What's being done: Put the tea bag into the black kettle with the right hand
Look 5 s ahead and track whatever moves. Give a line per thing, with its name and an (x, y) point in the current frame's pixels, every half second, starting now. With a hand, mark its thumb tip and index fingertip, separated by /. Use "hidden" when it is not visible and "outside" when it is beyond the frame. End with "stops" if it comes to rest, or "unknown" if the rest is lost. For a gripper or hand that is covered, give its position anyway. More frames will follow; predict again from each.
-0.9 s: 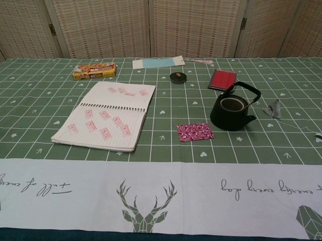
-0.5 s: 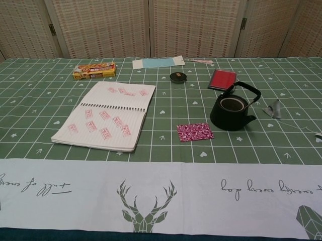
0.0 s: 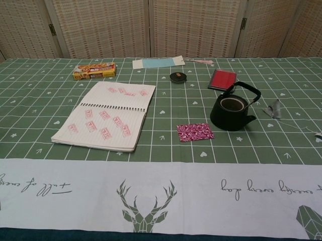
right robot hand: outside outside outside (321, 137)/(314, 119) (321, 138)/(314, 124) (319, 138)/(314, 128) (316, 136)/(312, 128) (316, 136)/(314, 131) (316, 136)/(314, 131) (317, 133)/(317, 130) (310, 101)/(310, 98)

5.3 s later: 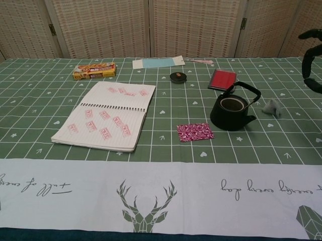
pyramid tea bag: (272, 108) (272, 106) (253, 84) (239, 96) (232, 96) (231, 104) (231, 107) stops
right robot hand: (306, 80)/(305, 77) (294, 40)/(294, 37) (274, 28)/(274, 25) (261, 30)/(261, 27) (250, 35)/(250, 32) (246, 54)/(245, 51) (252, 84)/(251, 81) (259, 104)/(258, 101) (263, 129)/(262, 126) (263, 135)/(253, 119) (266, 127)/(237, 88)

